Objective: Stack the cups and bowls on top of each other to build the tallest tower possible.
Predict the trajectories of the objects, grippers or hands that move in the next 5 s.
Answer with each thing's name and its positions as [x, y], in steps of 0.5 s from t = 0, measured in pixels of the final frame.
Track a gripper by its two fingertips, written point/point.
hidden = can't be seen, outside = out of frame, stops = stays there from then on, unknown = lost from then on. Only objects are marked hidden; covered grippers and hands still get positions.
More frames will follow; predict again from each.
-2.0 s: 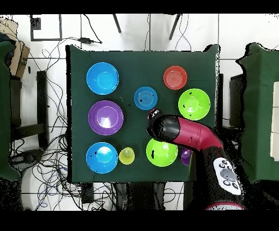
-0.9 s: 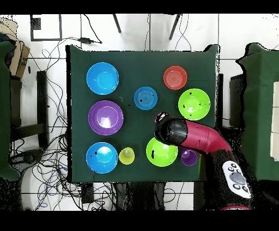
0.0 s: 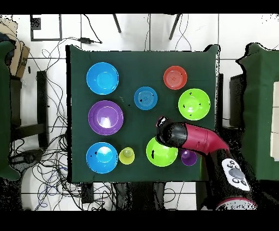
green cup: hidden hidden [172, 129] [172, 128] hidden hidden hidden hidden [177, 115] [175, 108] [168, 103]
gripper: [165, 122]/[172, 127] [162, 125]/[169, 129] [159, 127]/[166, 131] [160, 124]/[167, 128] [164, 117]/[171, 121] [166, 113]/[172, 117] [170, 115]/[170, 115] [170, 115]/[170, 115] [172, 110]/[172, 110] [172, 103]/[172, 103] [164, 98]/[164, 98]

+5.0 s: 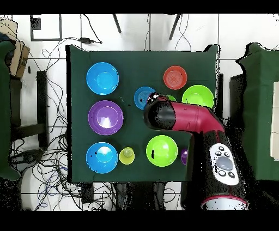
green cup: [168, 103] [157, 102] [154, 104] [159, 106] [159, 105] [158, 102] [159, 100] [156, 97] [152, 96] [151, 99] [151, 103]
gripper: [164, 98]/[164, 98] [152, 97]/[152, 97] [149, 100]/[149, 100] [154, 102]/[154, 102] [154, 100]/[154, 100] [153, 97]/[153, 97] [154, 95]/[154, 95] [152, 92]/[152, 92] [147, 91]/[147, 91] [147, 94]/[147, 94] [147, 98]/[147, 98]

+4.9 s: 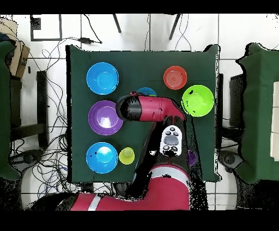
green cup: [151, 103] hidden hidden hidden hidden hidden hidden [149, 97] [148, 96] hidden hidden
gripper: [147, 98]/[147, 98] [147, 100]/[147, 100] [146, 99]/[146, 99] [145, 99]/[145, 99] [143, 96]/[143, 96] [143, 93]/[143, 93] [145, 91]/[145, 91] [147, 91]/[147, 91] [146, 91]/[146, 91] [143, 89]/[147, 91] [141, 85]/[149, 89]

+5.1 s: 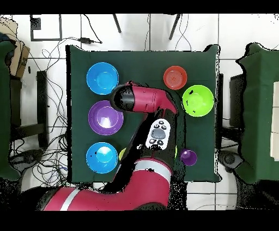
gripper: [142, 85]/[149, 89] [142, 83]/[150, 87] [138, 79]/[146, 83] [137, 80]/[146, 85] [145, 88]/[153, 93] [145, 100]/[153, 105] [147, 111]/[154, 116] [159, 120]/[166, 126] [159, 123]/[165, 129] [151, 121]/[158, 127] [151, 123]/[157, 128]

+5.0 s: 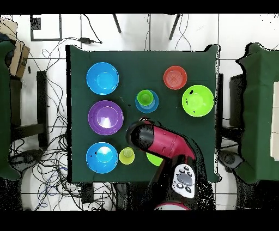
gripper: [151, 123]/[157, 128] [153, 123]/[159, 128] [152, 126]/[158, 131] [151, 126]/[158, 131] [151, 124]/[157, 129] [150, 123]/[157, 128] [156, 123]/[163, 129] [163, 129]/[169, 135] [162, 131]/[167, 137] [162, 131]/[166, 138] [162, 129]/[165, 137]

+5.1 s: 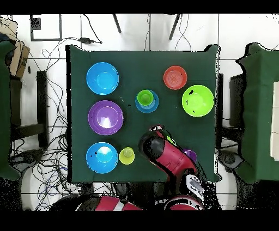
lime green bowl: [162, 151] [162, 151] [162, 151] [163, 153] [163, 154] [161, 156] [155, 149] [154, 137] [152, 126] [148, 117] [146, 109]
gripper: [162, 129]/[165, 137] [158, 130]/[161, 137] [157, 133]/[160, 140] [158, 138]/[158, 139] [158, 139]/[159, 140] [156, 141]/[156, 141] [151, 134]/[151, 134] [152, 121]/[152, 121] [148, 111]/[148, 111] [145, 101]/[145, 101] [143, 90]/[143, 90]

